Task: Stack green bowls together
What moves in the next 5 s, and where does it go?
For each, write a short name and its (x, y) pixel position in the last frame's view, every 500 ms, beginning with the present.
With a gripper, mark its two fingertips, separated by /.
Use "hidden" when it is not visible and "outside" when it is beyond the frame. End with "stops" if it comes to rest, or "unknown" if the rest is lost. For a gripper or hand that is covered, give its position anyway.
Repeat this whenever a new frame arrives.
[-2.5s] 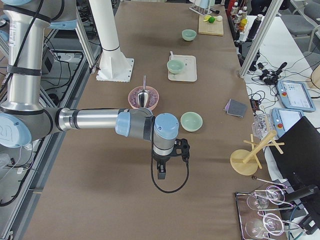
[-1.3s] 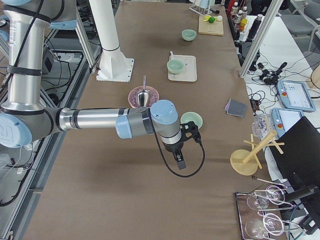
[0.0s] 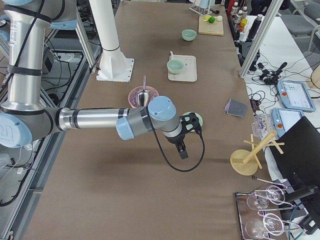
light green bowl: (189, 35) (189, 35) (189, 35) (189, 35) (189, 35) (189, 35) (188, 37) (187, 39) (186, 42) (180, 51) (176, 59)
robot's left gripper: outside (193, 8)/(190, 12) (192, 19)/(190, 23) (191, 25)/(190, 29) (190, 28)/(189, 31) (189, 30)/(188, 33) (188, 32)/(188, 32) (190, 31)/(190, 31) (185, 39)/(185, 39) (179, 48)/(179, 48) (175, 54)/(175, 54)
robot's right gripper: (179, 138)/(186, 155) (183, 128)/(189, 144) (183, 127)/(186, 142) stops

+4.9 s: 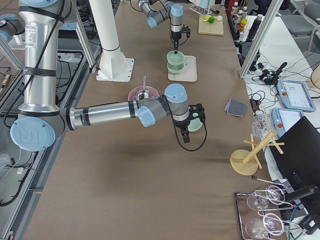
light green bowl: (175, 58) (176, 61) (176, 63) (176, 63) stops
robot's left gripper: (175, 53)/(175, 53) (176, 57)/(176, 57) (176, 59)/(176, 59) (176, 59)/(176, 59) (175, 59)/(175, 60) (175, 60)/(175, 61) (176, 59)/(175, 62) (176, 51)/(175, 57) (182, 29)/(180, 36) (189, 5)/(185, 10) outside
robot's right gripper: (184, 126)/(187, 141) (184, 126)/(188, 141) (184, 126)/(188, 141) (184, 126)/(188, 141) (184, 126)/(188, 141) (184, 126)/(188, 141) (184, 126)/(188, 140) (184, 126)/(188, 141) (184, 127)/(187, 141) (183, 124)/(186, 139) (190, 122)/(192, 135)

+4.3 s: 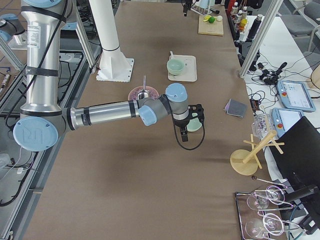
light green bowl: (191, 121) (191, 121) (191, 121) (191, 121) (191, 122) (191, 122) (190, 116) (187, 96) (184, 73) (181, 57) (179, 59)
robot's left gripper: (188, 12)/(184, 17) outside/(184, 1) outside outside outside outside outside outside outside outside outside
robot's right gripper: (183, 126)/(186, 140) (187, 123)/(189, 136) (195, 121)/(196, 133) (193, 122)/(193, 133) (191, 127)/(191, 136) (190, 131)/(190, 133) (190, 125)/(190, 125) (193, 98)/(193, 99) (186, 71)/(186, 72) (181, 62)/(181, 63) (177, 61)/(178, 62)

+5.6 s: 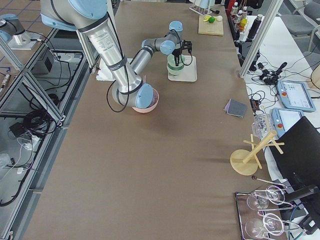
robot's right gripper: (177, 65)/(177, 66) (176, 66)/(176, 67) (176, 68)/(176, 68) (176, 68)/(176, 69) (175, 68)/(175, 69) (175, 66)/(175, 69) (180, 60)/(181, 69) (190, 66)/(191, 75) (193, 77)/(195, 85) (190, 105)/(197, 116) (175, 135)/(180, 150)

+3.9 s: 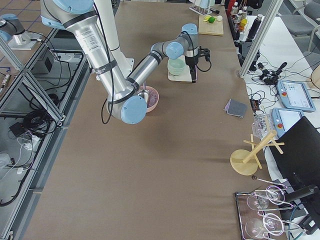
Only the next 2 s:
robot's right gripper: (192, 74)/(194, 83) (192, 100)/(199, 111) (177, 131)/(183, 146) (162, 149)/(166, 165) (160, 150)/(164, 167)

